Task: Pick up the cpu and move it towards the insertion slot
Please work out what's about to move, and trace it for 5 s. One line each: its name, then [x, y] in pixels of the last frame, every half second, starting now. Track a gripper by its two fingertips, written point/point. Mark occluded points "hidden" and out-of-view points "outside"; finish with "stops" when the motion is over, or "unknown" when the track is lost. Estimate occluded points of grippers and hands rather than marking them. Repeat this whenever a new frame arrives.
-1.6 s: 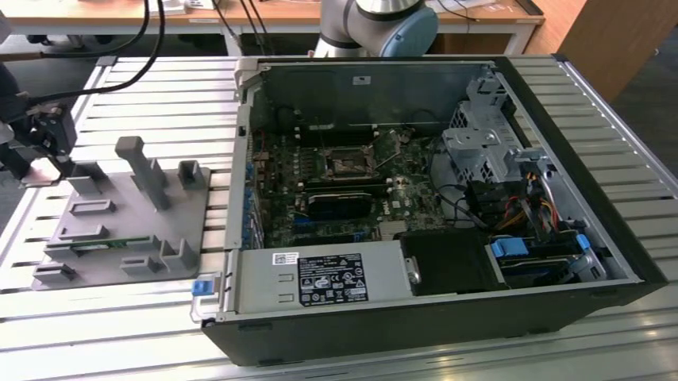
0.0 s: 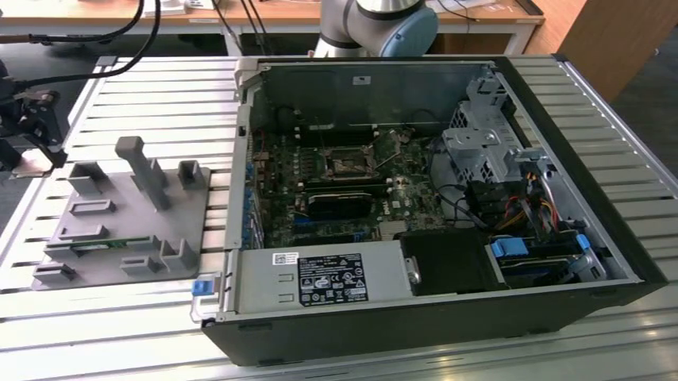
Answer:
square metallic CPU chip: [33, 163] [29, 160] [26, 156] [23, 153] [20, 149] [16, 145] [12, 139] [7, 133] [2, 126] [0, 119] [0, 112]
black two-finger gripper: [13, 168]/[56, 161] [9, 165]/[53, 157] [6, 161]/[50, 154] [3, 158]/[47, 151] [1, 154]/[43, 147] [0, 149]/[40, 142] [0, 143]/[36, 136] [0, 137]/[32, 130] [0, 131]/[26, 123] [0, 124]/[20, 116] [0, 116]/[14, 109]

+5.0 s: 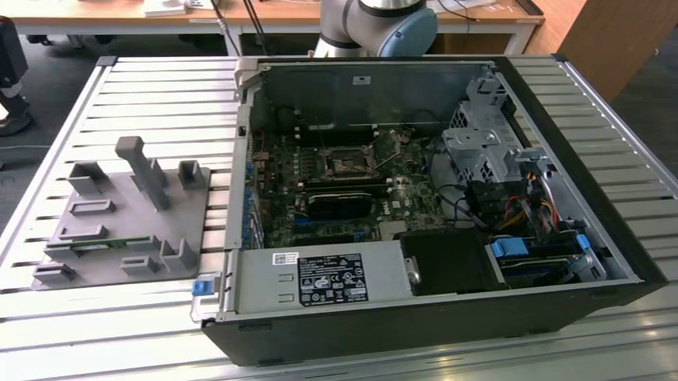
square metallic CPU chip: [0, 112] [5, 111] [11, 111] [16, 110] [21, 109] [28, 108] [35, 105] [43, 103] [50, 100] [57, 99] [63, 98]
black two-finger gripper: [0, 116]/[14, 109] [1, 115]/[22, 108] [1, 114]/[31, 108] [2, 112]/[39, 107] [3, 111]/[47, 106] [7, 109]/[55, 105] [15, 106]/[63, 102] [22, 104]/[70, 100] [29, 101]/[78, 98] [36, 100]/[84, 97] [42, 99]/[90, 96]

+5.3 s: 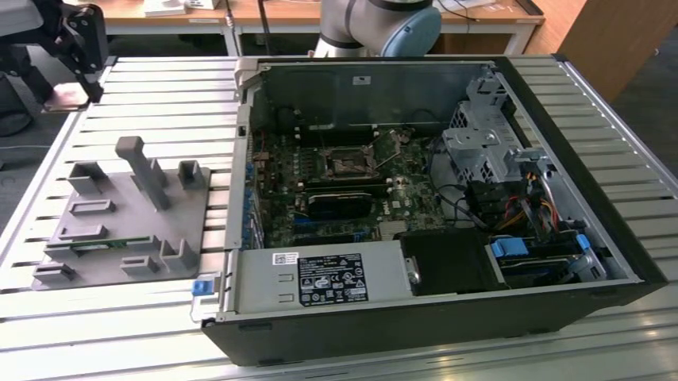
square metallic CPU chip: [67, 97] [73, 96] [79, 96] [85, 95] [91, 94] [96, 94] [100, 94] [105, 94] [109, 94] [113, 94] [118, 94]
black two-finger gripper: [46, 98]/[93, 95] [52, 97]/[99, 94] [58, 97]/[105, 94] [64, 96]/[111, 93] [70, 95]/[117, 92] [75, 95]/[121, 92] [79, 94]/[126, 92] [84, 94]/[130, 92] [88, 94]/[134, 92] [92, 94]/[139, 91] [96, 94]/[143, 91]

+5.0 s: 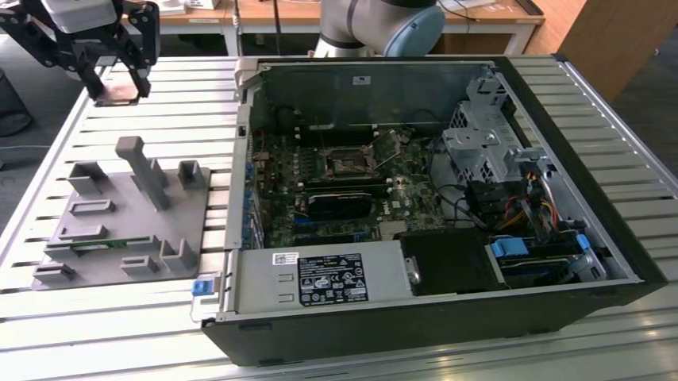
square metallic CPU chip: [118, 94] [122, 94] [126, 93] [130, 93] [135, 92] [139, 92] [144, 91] [149, 90] [153, 90] [157, 89] [162, 89]
black two-finger gripper: [96, 94]/[143, 91] [101, 94]/[147, 91] [105, 94]/[151, 91] [109, 93]/[155, 90] [114, 93]/[159, 90] [118, 93]/[164, 90] [123, 93]/[168, 89] [128, 92]/[173, 89] [132, 92]/[178, 89] [136, 91]/[182, 89] [141, 91]/[186, 89]

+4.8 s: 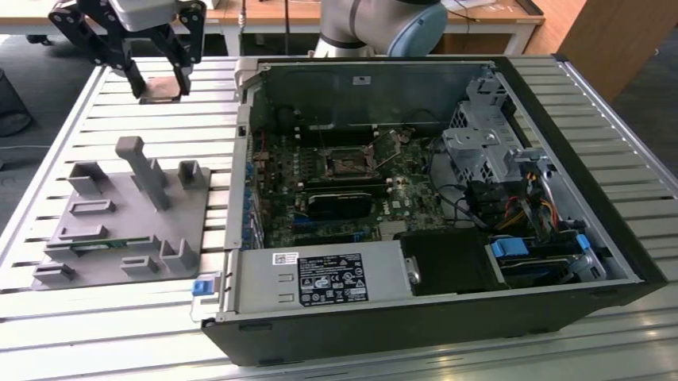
square metallic CPU chip: [160, 89] [164, 89] [169, 89] [173, 89] [177, 88] [181, 88] [184, 88] [188, 88] [192, 88] [196, 88] [200, 87]
black two-finger gripper: [139, 91]/[184, 89] [143, 91]/[189, 89] [147, 90]/[193, 88] [152, 90]/[197, 88] [156, 90]/[201, 88] [160, 90]/[206, 88] [163, 90]/[209, 88] [167, 90]/[212, 87] [171, 90]/[215, 87] [175, 90]/[219, 87] [179, 89]/[223, 87]

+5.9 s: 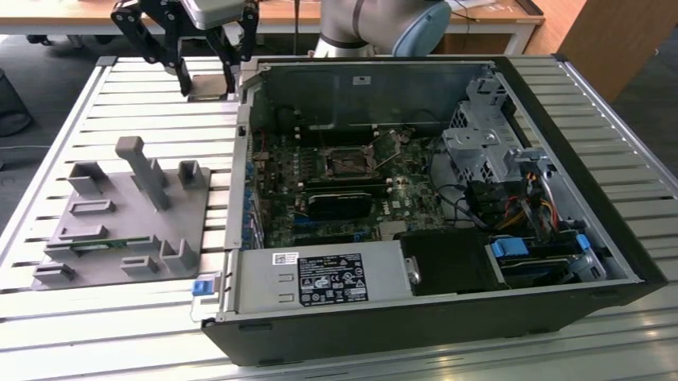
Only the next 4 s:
square metallic CPU chip: [208, 87] [212, 87] [216, 87] [221, 86] [226, 86] [231, 86] [238, 86] [243, 85] [248, 85]
black two-finger gripper: [186, 89]/[231, 87] [191, 89]/[235, 86] [195, 89]/[239, 86] [200, 89]/[244, 86] [205, 88]/[249, 86] [210, 88]/[254, 86] [216, 88]/[260, 85] [221, 87]/[265, 85] [227, 87]/[270, 85]

